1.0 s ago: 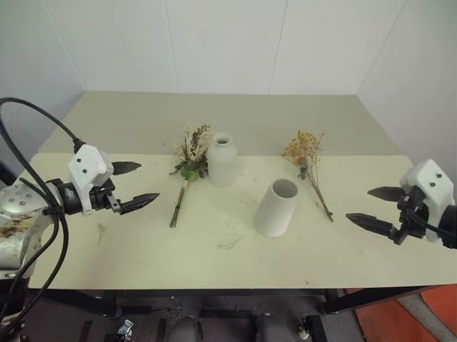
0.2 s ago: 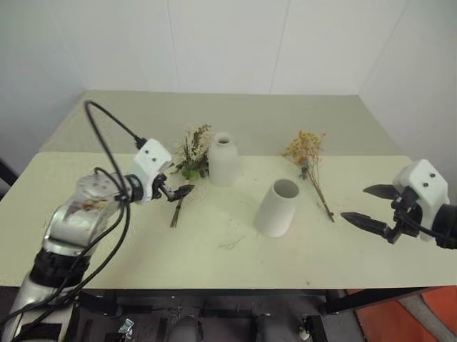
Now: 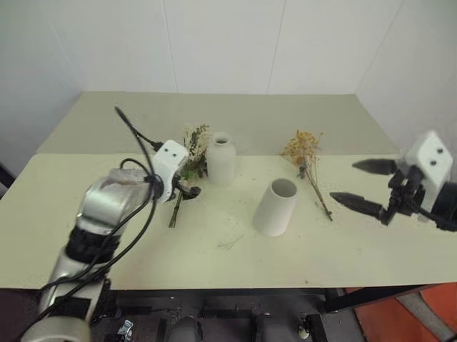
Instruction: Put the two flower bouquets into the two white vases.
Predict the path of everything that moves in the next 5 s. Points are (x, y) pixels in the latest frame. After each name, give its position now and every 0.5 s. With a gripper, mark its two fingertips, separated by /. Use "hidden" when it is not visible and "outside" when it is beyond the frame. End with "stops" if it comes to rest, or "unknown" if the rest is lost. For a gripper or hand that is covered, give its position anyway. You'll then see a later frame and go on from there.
pink rose and cream bouquet: (191, 162) (191, 162) (191, 162) (165, 89) (117, 48) (138, 44) (174, 47) (211, 49) (215, 60) (208, 71) (205, 80)
left gripper: (179, 175)/(200, 190) (176, 185)/(196, 195) (186, 182)/(194, 185) (166, 130)/(172, 131) (149, 73)/(153, 71) (172, 68)/(176, 67) (197, 77)/(202, 76) (222, 87)/(228, 86) (220, 98)/(239, 101) (204, 114)/(225, 126) (183, 135)/(196, 159)
right gripper: (352, 165)/(329, 194) (330, 156)/(312, 190) (328, 157)/(311, 191) (330, 158)/(311, 191) (325, 163)/(305, 195) (326, 165)/(304, 196) (329, 164)/(306, 195) (333, 163)/(308, 193) (335, 165)/(310, 195) (341, 166)/(315, 192) (346, 167)/(319, 188)

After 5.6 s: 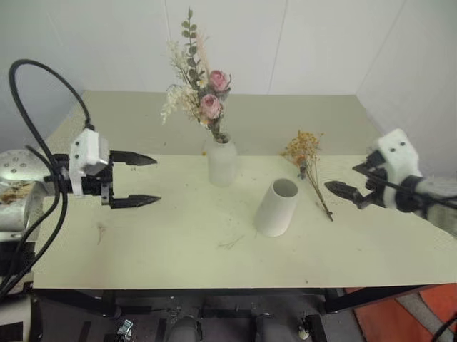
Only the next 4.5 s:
yellow dried flower bouquet: (308, 162) (308, 162) (306, 161) (345, 87) (377, 62) (362, 70) (324, 105) (290, 147) (287, 151) (287, 151)
left gripper: (157, 162)/(161, 198) (208, 173)/(206, 215) (211, 177)/(210, 218) (211, 177)/(209, 217) (212, 176)/(211, 216) (210, 178)/(209, 216) (210, 178)/(208, 217) (206, 177)/(204, 215) (194, 173)/(193, 212) (147, 167)/(153, 207)
right gripper: (352, 168)/(324, 184) (318, 167)/(303, 192) (311, 164)/(311, 184) (334, 131)/(330, 133) (338, 110)/(333, 112) (320, 121)/(315, 123) (306, 142)/(291, 146) (323, 171)/(296, 184) (371, 196)/(347, 224) (378, 186)/(359, 216)

